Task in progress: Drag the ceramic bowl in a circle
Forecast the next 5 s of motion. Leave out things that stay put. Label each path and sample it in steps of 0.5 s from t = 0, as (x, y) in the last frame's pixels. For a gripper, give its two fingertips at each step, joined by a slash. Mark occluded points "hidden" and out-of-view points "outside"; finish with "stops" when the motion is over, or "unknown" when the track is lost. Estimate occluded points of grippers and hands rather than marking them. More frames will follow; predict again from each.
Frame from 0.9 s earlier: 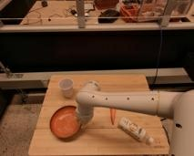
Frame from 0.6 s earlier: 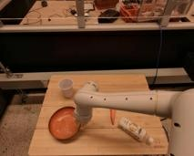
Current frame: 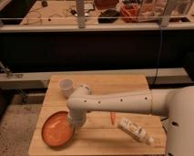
orange ceramic bowl: (58, 129) (50, 131) (50, 122) (60, 116) (66, 118) (69, 126) (56, 131) (49, 130) (56, 115) (69, 110) (66, 124)
robot's right gripper: (75, 131)/(74, 130) (67, 131)/(66, 130) (67, 122)/(65, 122) (77, 118)/(76, 117) (83, 119)/(81, 118) (85, 130)/(84, 129) (74, 135)/(73, 134) (67, 129)/(66, 128) (71, 115)/(70, 114) (85, 114)/(84, 114) (91, 125)/(89, 124)

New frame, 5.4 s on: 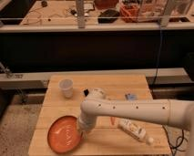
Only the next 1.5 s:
orange ceramic bowl: (65, 134) (63, 127) (60, 120) (59, 115)
robot's right gripper: (83, 135)/(82, 134) (70, 134)/(69, 134) (70, 123)/(69, 123) (77, 116)/(76, 115)

